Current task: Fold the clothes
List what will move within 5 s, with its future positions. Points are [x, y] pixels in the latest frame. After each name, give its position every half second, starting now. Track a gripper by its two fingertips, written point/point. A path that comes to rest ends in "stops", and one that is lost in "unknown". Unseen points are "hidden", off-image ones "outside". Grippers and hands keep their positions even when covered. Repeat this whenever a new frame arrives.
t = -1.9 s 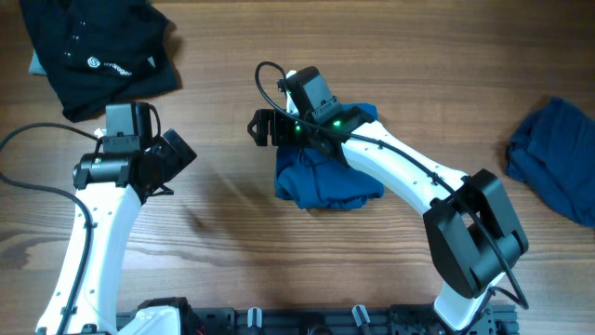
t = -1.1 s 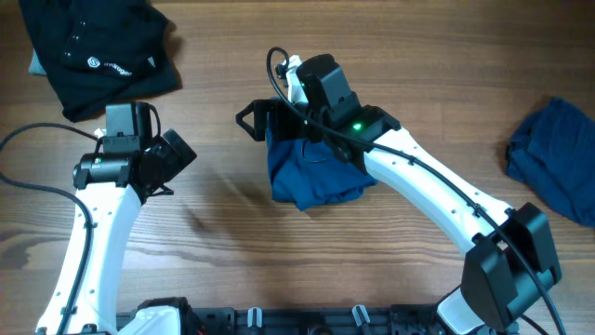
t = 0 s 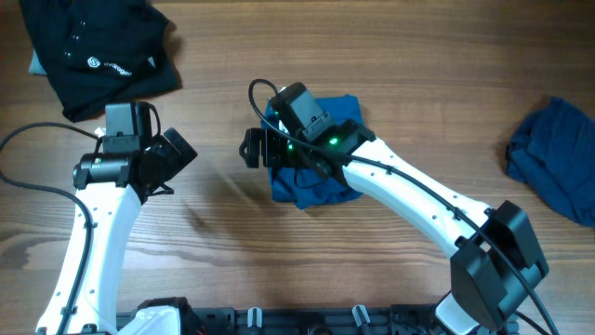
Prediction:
robot's right gripper: [245, 151]/[286, 151] [234, 154]/[274, 155] [262, 157]/[262, 157] [241, 158]/[245, 158] [258, 159]/[280, 160] [248, 130]/[248, 130] [258, 154]/[258, 154] [265, 137]/[266, 137] [264, 101]/[266, 101] [263, 108]/[264, 108] [266, 125]/[268, 126]

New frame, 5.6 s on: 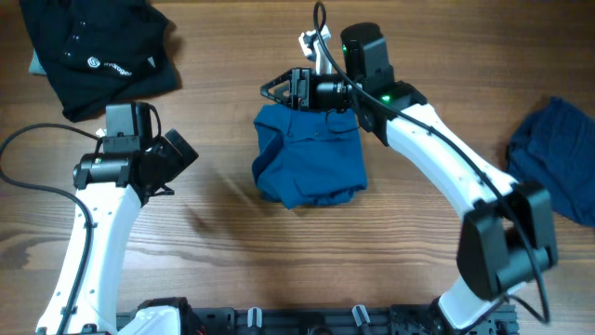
robot's right gripper: [265, 92]/[277, 94] [281, 122]/[291, 127] [284, 104]/[291, 109] [270, 140]/[281, 142] [238, 163]/[252, 160] [248, 184]/[262, 184] [245, 188]/[257, 189] [289, 146]/[304, 149] [288, 165]/[300, 168] [287, 138]/[298, 138] [306, 112]/[321, 117]

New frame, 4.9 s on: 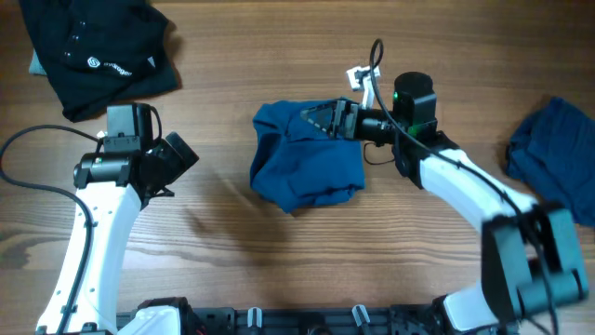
robot's left gripper: [149, 187]/[185, 156] [149, 187]/[185, 156] [149, 185]/[185, 154] [151, 184]/[187, 153] [156, 187]/[193, 158] [183, 172]/[219, 150] [237, 165]/[259, 154] [240, 155]/[268, 150] [253, 157]/[279, 152] [261, 153]/[288, 148] [269, 148]/[294, 136]
robot's right gripper: [304, 113]/[319, 116] [305, 119]/[318, 128] [307, 86]/[317, 93] [312, 105]/[330, 117] [337, 75]/[354, 84] [366, 126]/[395, 144] [369, 131]/[399, 146] [372, 137]/[404, 153] stops

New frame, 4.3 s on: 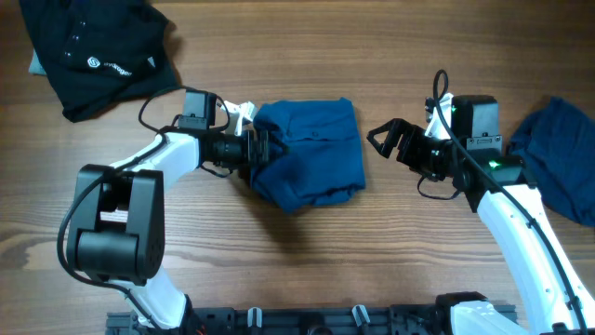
blue polo shirt: [309, 154] [311, 152] [314, 151] [307, 144] [271, 111] [240, 67] [160, 28] [102, 25] [94, 38] [88, 43] [86, 46]
robot's left gripper: [260, 155]/[286, 151] [266, 149]/[293, 139] [278, 148]/[284, 145] [278, 142]/[280, 142] [239, 117]/[240, 116] [212, 57]/[213, 56] outside [58, 16]/[62, 10] [61, 58]/[78, 26] [39, 81]/[52, 43] [24, 66]/[39, 27]
robot's right gripper: [372, 137]/[404, 154] [372, 137]/[404, 154] [372, 137]/[404, 154] [372, 137]/[404, 154] [372, 138]/[405, 154] [372, 138]/[405, 154] [372, 143]/[405, 160] [372, 147]/[405, 165] [372, 150]/[405, 168] [372, 150]/[405, 168] [372, 157]/[406, 174]

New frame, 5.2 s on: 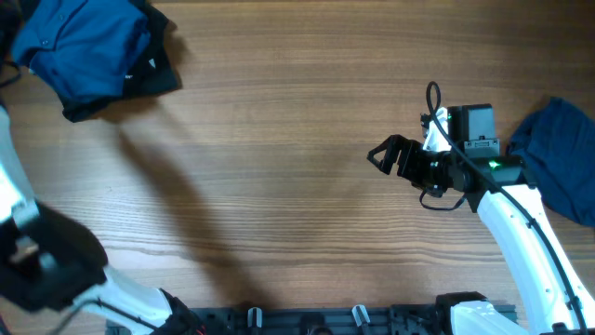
robot's left gripper: outside outside [68, 22]/[68, 22] [67, 8]/[67, 8] [91, 5]/[91, 5] [101, 15]/[105, 12] outside [126, 98]/[176, 90] [163, 241]/[227, 263] [179, 293]/[246, 324] [180, 295]/[247, 326]
robot's right gripper: [372, 157]/[406, 173] [372, 158]/[406, 174] [372, 163]/[407, 179] [372, 163]/[407, 179] [372, 163]/[407, 179] [372, 166]/[407, 182] [373, 172]/[408, 189] [387, 203]/[424, 216] [398, 231]/[435, 237] [406, 250]/[440, 249] [410, 248]/[446, 247]

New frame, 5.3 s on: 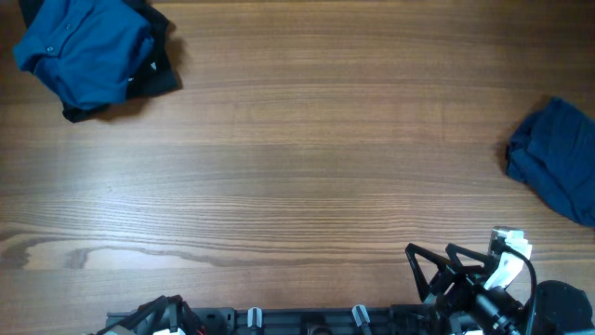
robot's left gripper: [180, 295]/[247, 326] [180, 295]/[247, 326] [180, 295]/[247, 326] [180, 295]/[247, 326] [180, 295]/[247, 326] [180, 295]/[247, 326] [180, 295]/[247, 326] [180, 295]/[247, 326] [181, 290]/[246, 320] [199, 207]/[247, 245] [207, 195]/[249, 223]
robot's right gripper: [412, 246]/[448, 246] [413, 245]/[450, 246] [427, 188]/[475, 182] [415, 179]/[466, 165] [403, 178]/[453, 164] stops

